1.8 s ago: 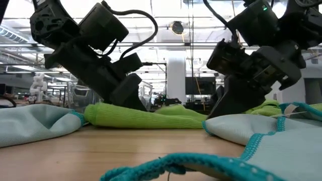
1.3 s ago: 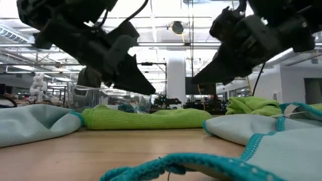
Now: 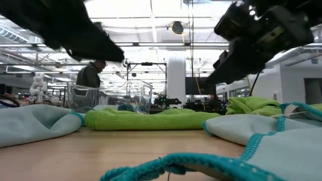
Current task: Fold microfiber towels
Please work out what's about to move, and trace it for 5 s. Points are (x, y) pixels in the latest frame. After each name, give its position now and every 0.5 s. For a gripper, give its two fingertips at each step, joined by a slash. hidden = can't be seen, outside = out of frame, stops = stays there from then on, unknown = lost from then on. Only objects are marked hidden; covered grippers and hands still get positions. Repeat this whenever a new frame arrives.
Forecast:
green microfiber towel: (152, 120) (152, 120) (152, 120) (151, 120) (150, 119) (148, 119) (148, 119) (148, 119) (148, 119) (150, 118) (153, 105)
robot's left gripper: (124, 61)/(123, 57) (121, 82)/(118, 88) (127, 115)/(125, 132) (122, 131)/(121, 136) (120, 133)/(120, 135) (138, 74)/(140, 75) (160, 75)/(163, 77) (132, 101)/(134, 104) (126, 122)/(128, 124) (128, 126)/(130, 128) (140, 90)/(141, 91)
robot's right gripper: (208, 82)/(208, 82) (215, 81)/(214, 82) (217, 82)/(215, 84) (221, 86)/(218, 87) (215, 98)/(206, 99) (221, 101)/(211, 96) (222, 107)/(203, 91) (220, 115)/(200, 99) (209, 130)/(189, 114) (191, 127)/(178, 114) (176, 100)/(176, 100)

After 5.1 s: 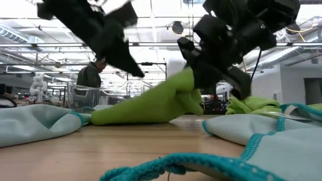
green microfiber towel: (153, 102) (152, 97) (149, 90) (135, 71) (119, 58) (117, 72) (111, 71) (108, 70) (101, 72) (100, 71) (114, 56)
robot's left gripper: (143, 76)/(144, 77) (147, 69)/(152, 72) (151, 93)/(156, 99) (137, 52)/(137, 52) (125, 48)/(125, 48) (124, 63)/(124, 63) (123, 62)/(123, 62) (115, 61)/(115, 61) (108, 64)/(108, 64) (106, 59)/(106, 59) (122, 47)/(122, 47)
robot's right gripper: (173, 89)/(173, 89) (168, 75)/(168, 75) (168, 75)/(168, 75) (164, 46)/(164, 47) (168, 45)/(168, 46) (133, 46)/(136, 49) (135, 55)/(139, 56) (144, 65)/(146, 66) (165, 64)/(167, 65) (170, 56)/(172, 57) (162, 36)/(164, 39)

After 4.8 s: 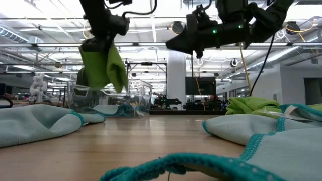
green microfiber towel: (103, 68) (131, 37) (133, 26) (134, 21) (136, 20) (138, 21) (140, 21) (146, 18) (144, 22) (139, 28) (139, 28)
robot's left gripper: (113, 55)/(113, 55) (141, 26)/(141, 26) (141, 10)/(141, 10) (143, 2)/(143, 3) (142, 6)/(142, 6) (138, 11)/(138, 12) (141, 5)/(141, 5) outside (147, 2)/(147, 2) (143, 14)/(143, 14) (144, 15)/(144, 15)
robot's right gripper: (165, 43)/(167, 46) (157, 28)/(158, 33) (157, 35)/(158, 40) (154, 20)/(155, 25) (154, 10)/(154, 11) (154, 13)/(154, 13) (170, 37)/(169, 43) outside/(169, 11) (147, 8)/(147, 24) (151, 11)/(151, 28) (141, 21)/(143, 38)

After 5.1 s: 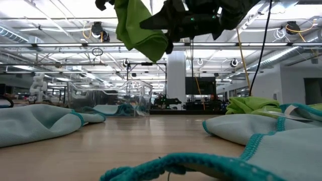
green microfiber towel: (140, 28) (146, 37) (152, 47) (155, 51) (155, 51) (154, 50) (153, 49) (151, 51) (137, 63) (122, 74) (116, 82)
robot's left gripper: (145, 13)/(145, 13) (144, 15)/(143, 16) (120, 32)/(117, 34) (144, 19)/(143, 15) (148, 45)/(143, 46) (142, 12)/(140, 8) (151, 44)/(145, 41) (147, 49)/(146, 49) (129, 62)/(129, 62) (115, 68)/(115, 68) (104, 83)/(104, 82)
robot's right gripper: (139, 24)/(140, 40) (141, 30)/(141, 31) (152, 43)/(152, 44) (154, 46)/(154, 46) (155, 48)/(155, 48) (156, 50)/(156, 50) (156, 49)/(156, 50) (156, 50)/(156, 50) (168, 61)/(168, 63) (188, 71)/(187, 73) (203, 61)/(201, 64)

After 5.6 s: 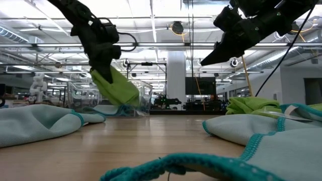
green microfiber towel: (116, 89) (114, 95) (112, 97) (111, 99) (110, 101) (110, 102) stops
robot's left gripper: (111, 83)/(111, 83) (105, 92)/(107, 92) (102, 75)/(107, 75) (117, 85)/(118, 86) (112, 107)/(112, 108) (118, 83)/(119, 83) (123, 105)/(123, 105) (127, 76)/(127, 76) (132, 43)/(132, 43) (151, 17)/(152, 16) outside
robot's right gripper: (204, 61)/(202, 63) (203, 60)/(201, 62) (203, 60)/(201, 62) (202, 58)/(200, 61) (202, 58)/(200, 61) (203, 60)/(200, 62) (201, 58)/(199, 60) (201, 58)/(199, 60) (209, 61)/(208, 65) (232, 54)/(224, 63) (267, 52)/(253, 64)

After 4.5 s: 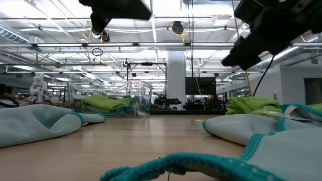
light blue towel with teal trim: (259, 149) (259, 149) (259, 149) (259, 149) (260, 149) (253, 149) (238, 133) (216, 113) (201, 122) (201, 124) (201, 126)
robot's left gripper: (151, 17)/(152, 16) outside (234, 71)/(278, 35) (224, 111)/(263, 94) (235, 142)/(297, 123) (258, 159)/(274, 159) (207, 79)/(208, 78) (170, 57)/(170, 57) (155, 84)/(155, 84) (151, 91)/(150, 92) (136, 102)/(135, 102)
robot's right gripper: (232, 54)/(224, 63) (267, 52)/(253, 64) (284, 32)/(265, 48) (283, 31)/(264, 47) (283, 31)/(264, 47) (280, 32)/(262, 48) (271, 33)/(256, 47) (246, 44)/(234, 55) (214, 55)/(206, 65) (201, 88)/(192, 94) (195, 92)/(185, 97)

